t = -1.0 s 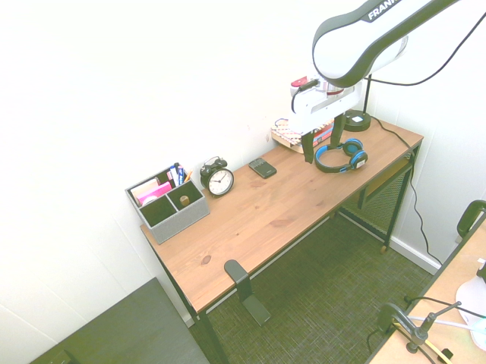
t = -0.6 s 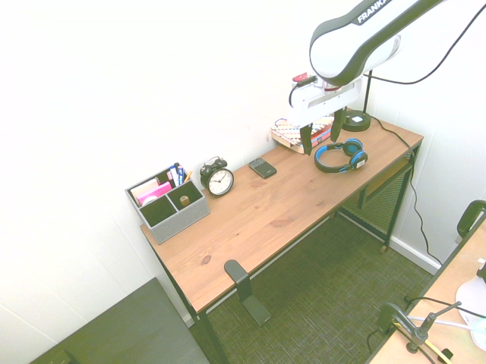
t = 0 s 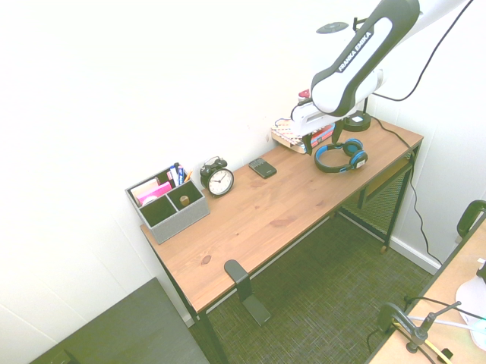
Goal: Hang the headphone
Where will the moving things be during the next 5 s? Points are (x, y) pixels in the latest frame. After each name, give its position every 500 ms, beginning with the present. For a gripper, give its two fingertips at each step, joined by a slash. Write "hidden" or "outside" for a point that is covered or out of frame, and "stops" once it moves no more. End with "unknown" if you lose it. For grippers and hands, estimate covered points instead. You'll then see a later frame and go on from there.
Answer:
black and blue headphones: (342, 155) (342, 155) (343, 155) (345, 155) (347, 155) (346, 152) (330, 150) (318, 203) (303, 267) (290, 297) (279, 313)
robot gripper: (310, 155)/(334, 143) (312, 165)/(335, 155) (315, 167)/(333, 160) (319, 165)/(330, 161) (323, 163)/(328, 161) (321, 160)/(325, 159) (302, 152)/(307, 151) (285, 210)/(290, 207) (270, 278)/(276, 275) (258, 309)/(264, 306) (248, 325)/(254, 321)

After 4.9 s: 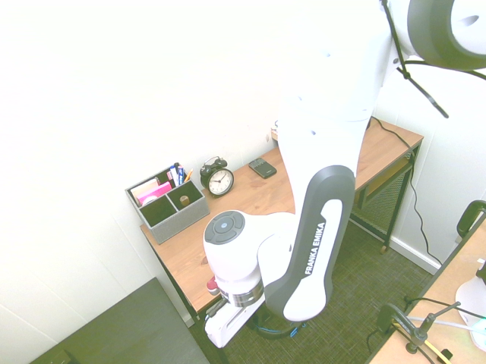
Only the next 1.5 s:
black and blue headphones: (279, 312) (278, 319) (254, 325) (253, 324)
robot gripper: (248, 325)/(254, 321) (248, 327)/(256, 320) (236, 334)/(264, 312) (236, 302)/(264, 279)

